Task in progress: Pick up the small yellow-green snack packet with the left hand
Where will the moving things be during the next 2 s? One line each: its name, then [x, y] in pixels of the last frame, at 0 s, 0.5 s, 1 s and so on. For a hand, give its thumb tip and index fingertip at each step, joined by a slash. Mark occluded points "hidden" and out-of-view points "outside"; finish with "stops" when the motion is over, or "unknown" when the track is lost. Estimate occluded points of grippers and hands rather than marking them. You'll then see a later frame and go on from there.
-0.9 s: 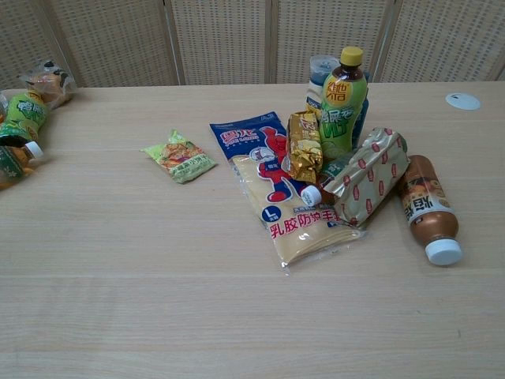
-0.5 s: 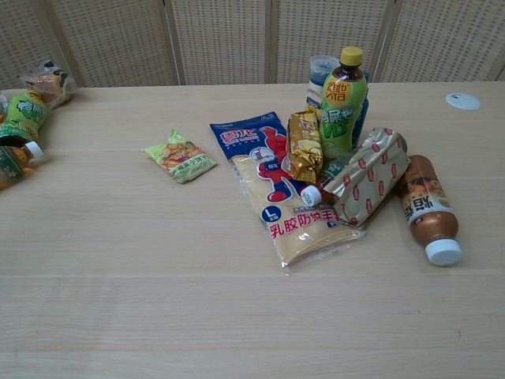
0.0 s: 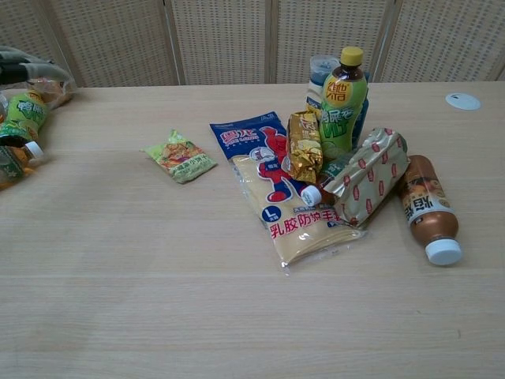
small yellow-green snack packet: [179, 158] [179, 158] [179, 158] [172, 160] [163, 148]
five-fingered robot hand: [5, 107]/[69, 77] [92, 144]/[148, 99] [153, 174]/[203, 125] [170, 175]/[198, 149] [174, 161]/[189, 138]

